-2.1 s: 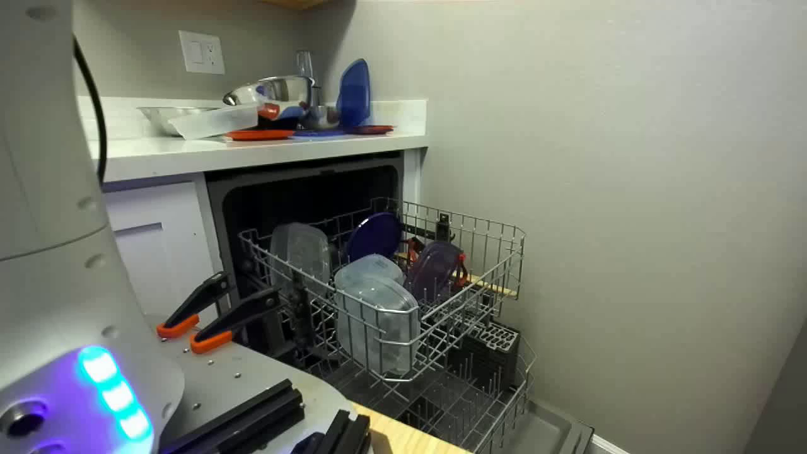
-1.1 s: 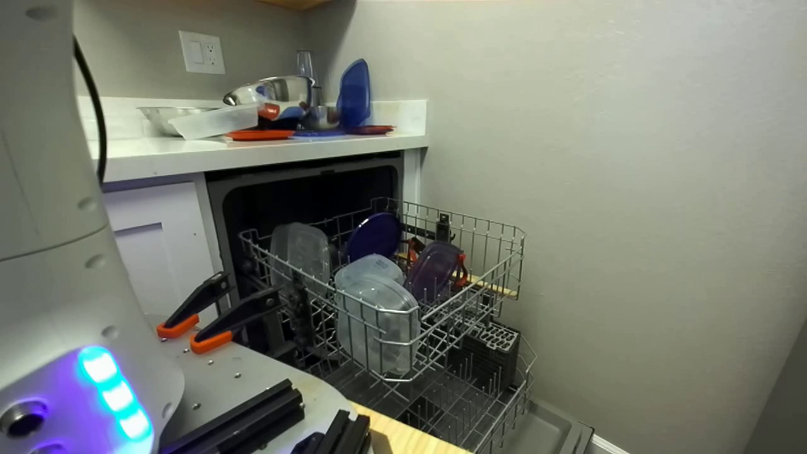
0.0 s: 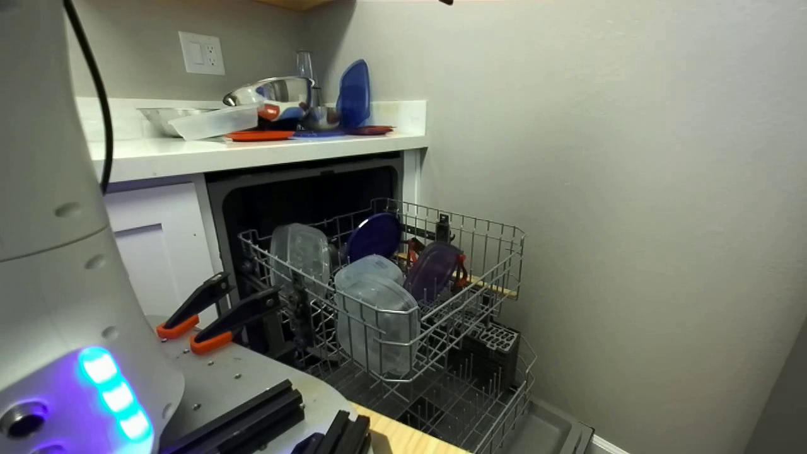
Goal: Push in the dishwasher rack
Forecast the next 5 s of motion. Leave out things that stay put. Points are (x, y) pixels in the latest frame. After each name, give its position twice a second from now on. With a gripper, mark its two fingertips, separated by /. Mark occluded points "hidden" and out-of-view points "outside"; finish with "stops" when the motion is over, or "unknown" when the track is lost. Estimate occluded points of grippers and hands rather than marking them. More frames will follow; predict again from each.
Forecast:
gripper: (444, 3)/outside (502, 36)/(454, 26) (557, 43)/(501, 34) (562, 50)/(506, 41) (561, 54)/(506, 45) (590, 136)/(537, 126) (586, 220)/(538, 203) (596, 259)/(550, 241) (586, 280)/(543, 262) (582, 294)/(539, 278) (562, 304)/(521, 291)

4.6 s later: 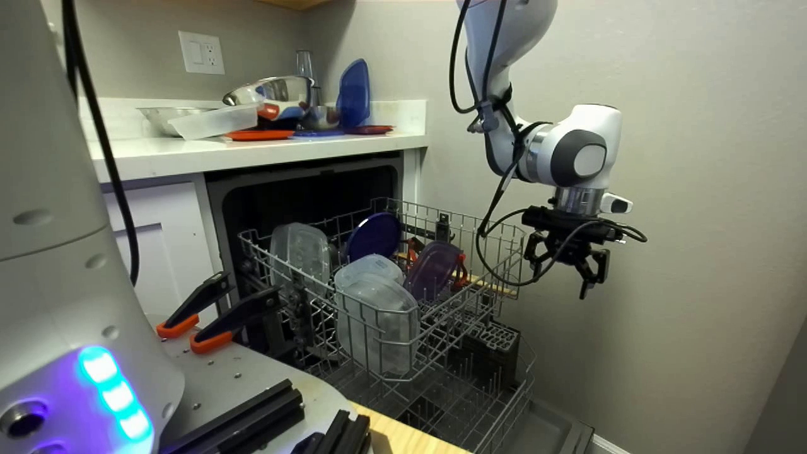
grey wire dishwasher rack with containers: (383, 281) (380, 280) (374, 277) (362, 271) (347, 265) (331, 259) (314, 251) (301, 245) stops
gripper: (580, 298)/(537, 283) (557, 302)/(517, 289) (545, 297)/(506, 284) (527, 294)/(490, 282) (496, 292)/(461, 281) (467, 283)/(434, 274) (434, 287)/(403, 279) (396, 278)/(367, 270) (395, 273)/(366, 265) (420, 266)/(390, 259) (455, 229)/(422, 222)

